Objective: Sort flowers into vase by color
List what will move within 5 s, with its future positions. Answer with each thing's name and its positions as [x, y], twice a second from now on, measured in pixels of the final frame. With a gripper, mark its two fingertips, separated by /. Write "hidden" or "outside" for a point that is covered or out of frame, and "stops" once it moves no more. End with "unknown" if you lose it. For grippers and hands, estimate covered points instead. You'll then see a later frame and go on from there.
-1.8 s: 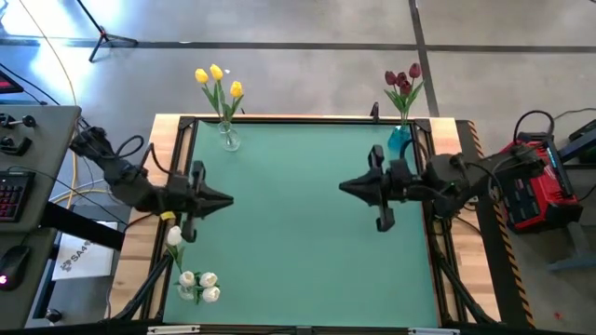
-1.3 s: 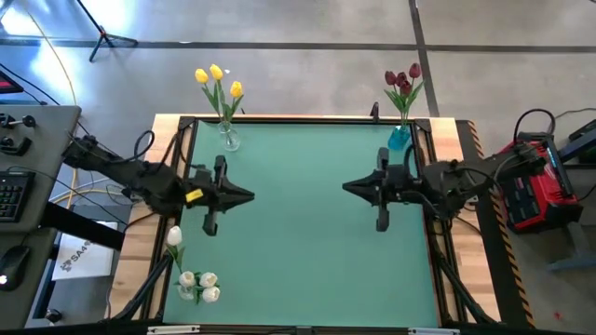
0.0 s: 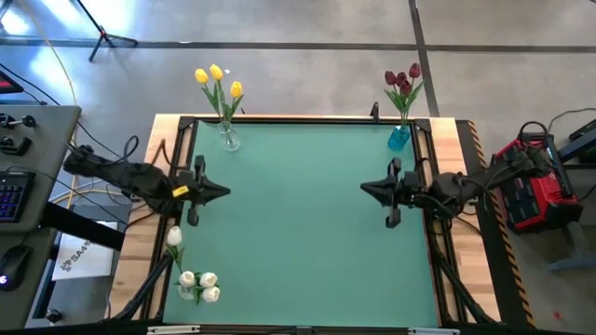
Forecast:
robot's left gripper: [232, 192]/[232, 192] [230, 188]/[230, 188] [220, 179]/[220, 179] [221, 181]/[221, 181] [230, 189]/[230, 189] [233, 192]/[233, 192] [237, 187]/[237, 187] [236, 181]/[236, 181] [235, 175]/[235, 175] [236, 181]/[236, 181] [237, 183]/[237, 183]
robot's right gripper: [361, 185]/[361, 185] [357, 183]/[357, 183] [376, 176]/[376, 176] [385, 176]/[385, 176] [386, 177]/[386, 177] [385, 179]/[385, 179] [385, 178]/[385, 178] [384, 181]/[384, 181] [378, 186]/[378, 186] stops

